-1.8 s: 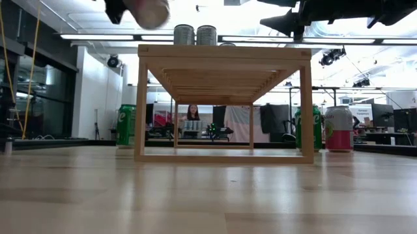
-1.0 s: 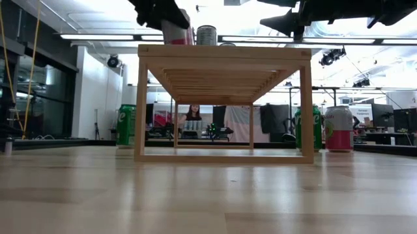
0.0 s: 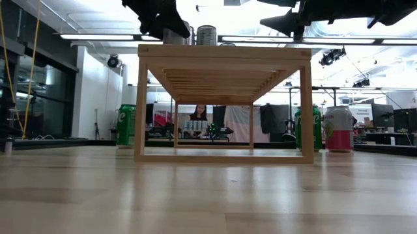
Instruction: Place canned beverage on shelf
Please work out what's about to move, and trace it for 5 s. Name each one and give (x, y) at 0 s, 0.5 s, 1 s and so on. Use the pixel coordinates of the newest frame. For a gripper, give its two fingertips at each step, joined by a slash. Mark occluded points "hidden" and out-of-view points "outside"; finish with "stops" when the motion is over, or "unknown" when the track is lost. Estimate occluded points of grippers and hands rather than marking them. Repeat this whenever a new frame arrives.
white and pink beverage can: (177, 45) (179, 45) (180, 45) (181, 45) (181, 45) (181, 45) (181, 45) (182, 45) (185, 45) (185, 45) (184, 40)
robot's left gripper: (180, 43)/(189, 37) (185, 39)/(194, 33) (186, 41)/(195, 34) (189, 51)/(199, 48) (188, 36)/(199, 29) (168, 14)/(178, 1) (153, 34)/(149, 18) (165, 46)/(161, 44) (176, 53)/(177, 49) (183, 56)/(187, 47) (182, 58)/(189, 48)

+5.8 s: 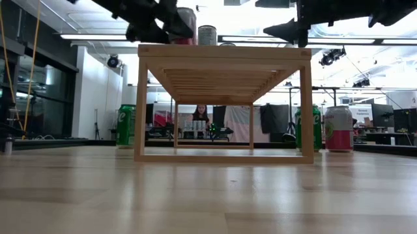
white and pink beverage can: (183, 33) (189, 42) (195, 28) (196, 26) (199, 28) (202, 33) (192, 31) (182, 28) (177, 35) (177, 39) (178, 40)
robot's left gripper: (177, 42)/(191, 36) (180, 49)/(196, 49) (190, 38)/(205, 36) (191, 37)/(205, 35) (189, 39)/(206, 38) (172, 37)/(184, 39) (142, 12)/outside (135, 3)/outside (134, 7)/outside (134, 7)/outside (134, 8)/outside
robot's right gripper: (255, 5)/(262, 29) (211, 3)/(224, 23) (188, 13)/(205, 27) (191, 17)/(205, 26) (191, 16)/(204, 25) (199, 17)/(212, 23) outside/(197, 10) outside/(189, 3) (180, 19)/(179, 33) (180, 26)/(181, 41) (189, 12)/(191, 28)

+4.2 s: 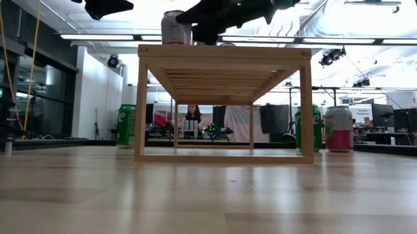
white and pink beverage can: (177, 37) (178, 40) (178, 40) (178, 40) (179, 41) (181, 40) (183, 40) (177, 38) (176, 42) (181, 48) (182, 50)
robot's left gripper: (134, 7)/outside (134, 7)/outside (135, 11)/outside (152, 49)/(157, 45) (165, 50)/(162, 40) (181, 56)/(180, 46) (183, 54)/(182, 45) (176, 45)/(179, 37) (170, 51)/(179, 46) (176, 59)/(186, 55) (175, 60)/(188, 53)
robot's right gripper: (179, 23)/(179, 36) (181, 27)/(184, 41) (199, 5)/(200, 22) outside/(225, 6) outside/(232, 10) outside/(231, 8) outside/(231, 8) outside/(230, 7) stops

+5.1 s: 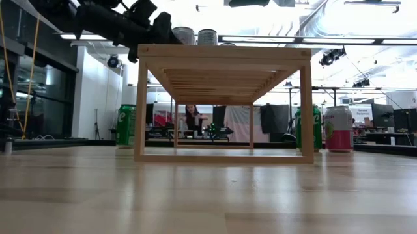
white and pink beverage can: (339, 129) (339, 129) (339, 129) (339, 129) (339, 129) (339, 129) (339, 129) (341, 129) (341, 112) (292, 61) (246, 47)
robot's left gripper: (175, 59)/(189, 52) (169, 49)/(182, 41) (145, 17)/(149, 1) (128, 6)/outside stops
robot's right gripper: outside/(229, 6) outside/(229, 6) (242, 5)/(241, 21) (289, 66)/(301, 65) (317, 94)/(341, 92) (321, 105)/(347, 105) (325, 111)/(351, 112) (327, 115)/(353, 114) (328, 105)/(348, 102) (282, 44)/(298, 48) (226, 18)/(242, 24)

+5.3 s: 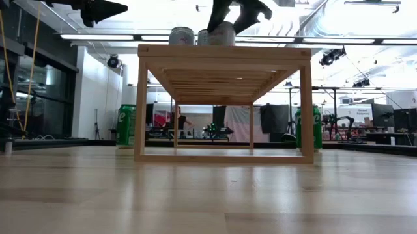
robot's right gripper: (212, 31)/(228, 36) (208, 35)/(225, 41) (201, 28)/(222, 37) (235, 10)/(242, 21) (227, 43)/(232, 52) (215, 44)/(219, 54) (212, 49)/(216, 58) (209, 41)/(222, 47) (209, 50)/(223, 57) (205, 51)/(222, 60) (202, 47)/(219, 56)

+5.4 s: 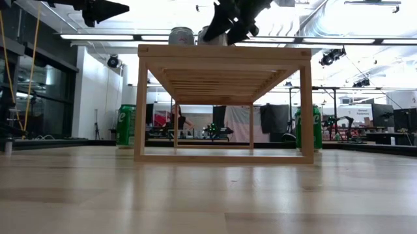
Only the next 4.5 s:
white and pink beverage can: (214, 48) (213, 50) (213, 50) (213, 50) (211, 43) (209, 32) (206, 16) (203, 2) stops
robot's right gripper: (206, 41)/(219, 48) (208, 43)/(217, 49) (210, 43)/(214, 51) (210, 37)/(213, 46) (207, 34)/(214, 43) (208, 30)/(216, 38) outside/(204, 10) outside outside outside

